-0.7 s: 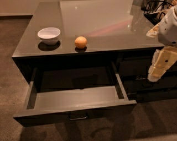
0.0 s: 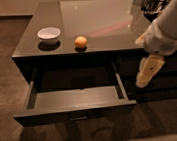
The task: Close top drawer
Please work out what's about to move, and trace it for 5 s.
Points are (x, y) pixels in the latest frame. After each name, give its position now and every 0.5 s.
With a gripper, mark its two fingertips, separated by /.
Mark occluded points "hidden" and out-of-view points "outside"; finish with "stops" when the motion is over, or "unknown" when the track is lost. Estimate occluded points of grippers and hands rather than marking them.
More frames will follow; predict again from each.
dark top drawer: (76, 95) (76, 95) (76, 95) (76, 95) (76, 95) (76, 95) (76, 90) (75, 84) (75, 80) (74, 78) (74, 78)
robot gripper: (136, 43)/(140, 86) (119, 63)/(122, 102) (111, 72)/(114, 109) (106, 77)/(110, 113) (99, 82)/(104, 115) (95, 87)/(101, 112) (94, 86)/(97, 101) (93, 80)/(94, 92) (92, 73)/(93, 93) (93, 67)/(94, 97) (94, 77)/(95, 99)

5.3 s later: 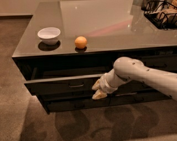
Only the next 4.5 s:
dark top drawer: (74, 78) (74, 78) (74, 78) (74, 78) (74, 76) (74, 74) (74, 72) stops
robot gripper: (93, 88)/(93, 98) (92, 91)/(93, 96) (92, 93)/(92, 95) (92, 89)/(93, 90) (93, 85)/(93, 86) (92, 81)/(93, 82) (91, 77)/(91, 79) (90, 79)/(90, 81) (90, 83)/(90, 84) (90, 85)/(90, 87)

